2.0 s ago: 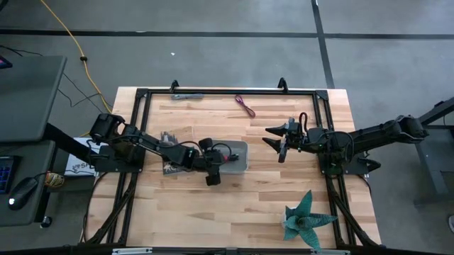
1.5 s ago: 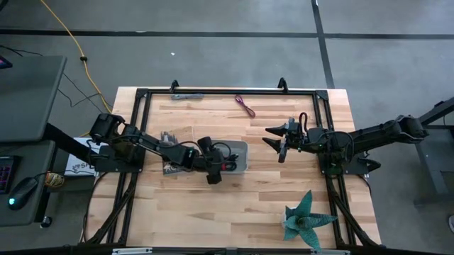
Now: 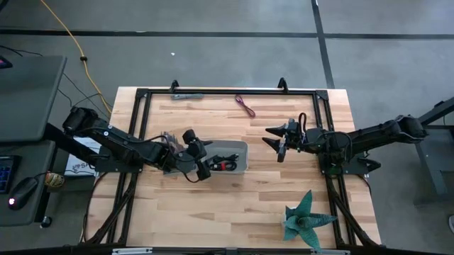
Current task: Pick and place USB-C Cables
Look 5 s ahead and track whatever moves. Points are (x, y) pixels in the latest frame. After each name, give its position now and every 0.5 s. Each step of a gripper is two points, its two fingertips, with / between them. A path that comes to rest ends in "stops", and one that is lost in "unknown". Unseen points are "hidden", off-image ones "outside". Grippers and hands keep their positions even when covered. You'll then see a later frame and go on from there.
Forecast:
robot's left gripper: (213, 143)/(217, 155) (212, 143)/(216, 155) (215, 144)/(217, 155) (204, 134)/(206, 144) (199, 129)/(200, 139) stops
robot's right gripper: (262, 138)/(265, 130) (262, 137)/(265, 130) (262, 137)/(265, 129) (262, 137)/(264, 129) (254, 117)/(260, 113) (247, 116)/(255, 112) stops

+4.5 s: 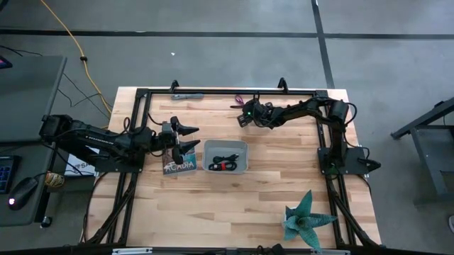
pink coiled cable: (245, 106) (245, 106) (245, 106) (245, 106) (245, 106) (249, 108) (261, 110) (255, 116) (251, 119) stops
robot's right gripper: (246, 115)/(253, 112) (248, 115)/(252, 113) (250, 115)/(251, 114) (251, 115)/(251, 115) (250, 115)/(251, 115) (250, 115)/(251, 115) (264, 116)/(264, 116) (259, 124)/(259, 124) (254, 128)/(254, 128) stops

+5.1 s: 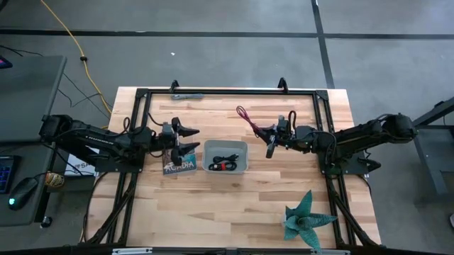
pink coiled cable: (249, 121) (232, 132) (214, 143) (211, 151) (210, 152) (210, 152) (211, 149) (210, 148) (209, 147) (210, 148) (219, 159)
robot's left gripper: (200, 133)/(200, 143) (204, 136)/(204, 148) (210, 142)/(209, 155) (216, 145)/(216, 158) (221, 150)/(220, 156) (220, 153)/(220, 153) (221, 149)/(221, 149) (218, 148)/(218, 148) (218, 147)/(218, 147) (219, 148)/(219, 148) (226, 160)/(226, 160)
robot's right gripper: (253, 130)/(253, 130) (235, 140)/(235, 140) (219, 151)/(219, 151) (219, 159)/(219, 159) (219, 158)/(219, 158) (219, 158)/(219, 156) (230, 151)/(232, 142) (260, 140)/(263, 132) (266, 140)/(269, 131) stops

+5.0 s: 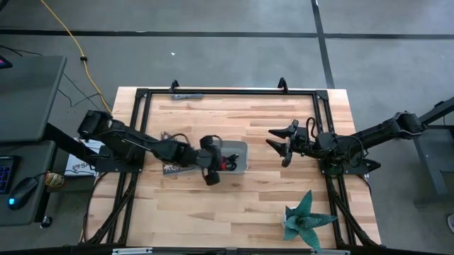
robot's left gripper: (226, 160)/(226, 160) (224, 156)/(224, 156) (223, 159)/(223, 159) (223, 159)/(223, 159) (223, 157)/(224, 161) (225, 155)/(226, 164) (226, 152)/(228, 162) (228, 153)/(229, 164) (195, 133)/(196, 143) (190, 127)/(192, 136) (188, 101)/(195, 106)

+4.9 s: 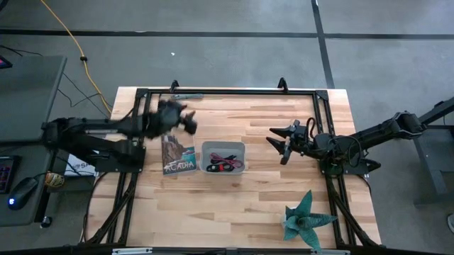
gray bundled cable: (187, 96) hidden hidden (187, 96) (187, 107) (189, 110) (205, 116) (217, 123) (216, 134) (214, 145) (224, 151)
robot's left gripper: (188, 106)/(195, 111) (194, 101)/(201, 106) (194, 92)/(200, 97) (191, 92)/(197, 97) (192, 99)/(197, 105) (193, 102)/(196, 105) (207, 87)/(207, 87) (217, 123)/(217, 123) (210, 139)/(210, 139) (216, 142)/(216, 142) (225, 149)/(225, 149)
robot's right gripper: (266, 137)/(269, 130) (266, 138)/(269, 131) (266, 139)/(269, 131) (267, 136)/(270, 129) (267, 134)/(271, 127) (267, 133)/(271, 126) (267, 133)/(271, 126) (266, 136)/(269, 129) (266, 141)/(267, 133) (246, 156)/(246, 147) (225, 162)/(225, 152)

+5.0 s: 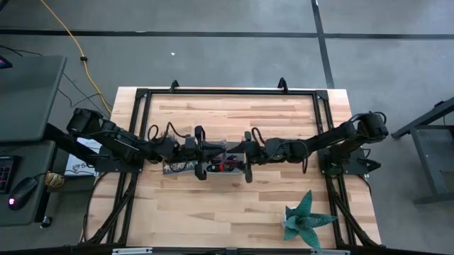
gray bundled cable: (224, 151) (224, 152) (226, 152) (228, 151) (237, 147) (247, 142) (250, 141) (228, 153) (222, 158) stops
robot's left gripper: (225, 149)/(225, 149) (225, 150)/(225, 150) (227, 151)/(227, 151) (227, 151)/(227, 154) (202, 132)/(205, 140) (192, 135)/(193, 143) stops
robot's right gripper: (225, 162)/(225, 152) (223, 161)/(224, 151) (222, 162)/(222, 153) (223, 156)/(223, 156) (244, 142)/(244, 142) (252, 143)/(252, 142) (249, 142)/(249, 142) (227, 155)/(227, 154) (229, 161)/(229, 161) (233, 163)/(233, 162) (232, 160)/(232, 159)

